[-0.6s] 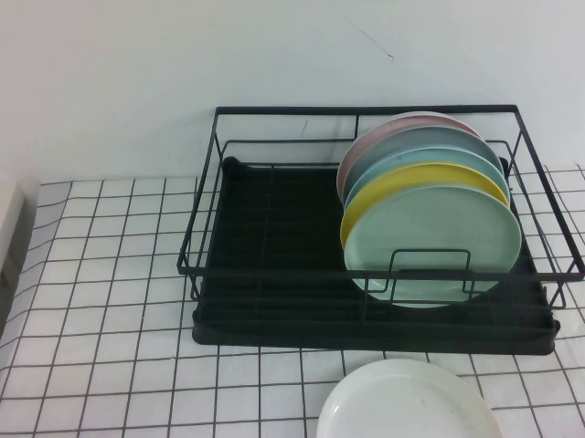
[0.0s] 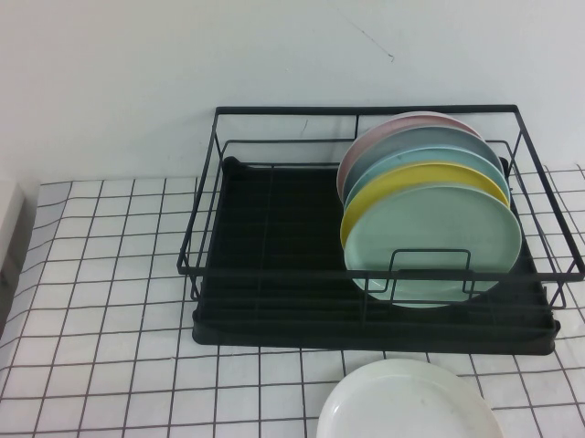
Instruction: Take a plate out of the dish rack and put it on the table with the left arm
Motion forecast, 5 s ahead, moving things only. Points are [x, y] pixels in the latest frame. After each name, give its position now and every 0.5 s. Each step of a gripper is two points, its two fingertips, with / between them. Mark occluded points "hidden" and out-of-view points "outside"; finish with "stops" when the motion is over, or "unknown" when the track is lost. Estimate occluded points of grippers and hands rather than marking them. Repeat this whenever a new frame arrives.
robot's left gripper: outside outside outside outside [1, 408]/[1, 408] [93, 284]/[93, 284] [269, 160]/[269, 160] [397, 178]/[408, 211] [403, 184]/[413, 212] [402, 179]/[412, 208] [405, 197]/[413, 219]

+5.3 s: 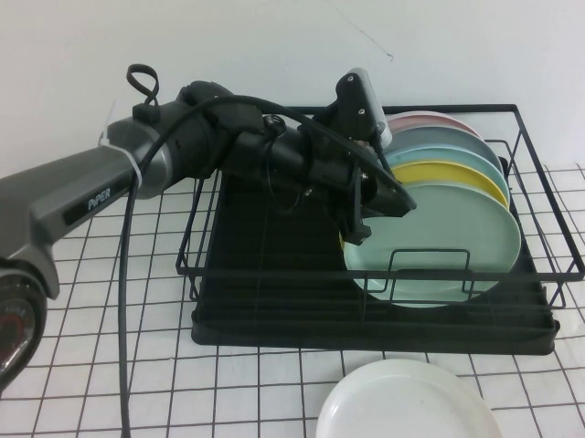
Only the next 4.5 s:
light green plate: [431, 245] [447, 222] [449, 245] [432, 338] [417, 412] [409, 429] [412, 434] stops
robot's left gripper: [407, 198]/[410, 207] [438, 92]/[442, 100] [386, 229]/[392, 234] [397, 343]/[403, 348] [389, 364]/[396, 368] [370, 322]/[406, 354] [362, 235]/[365, 239] [253, 286]/[254, 286] [232, 305]/[232, 305] [16, 342]/[16, 342]

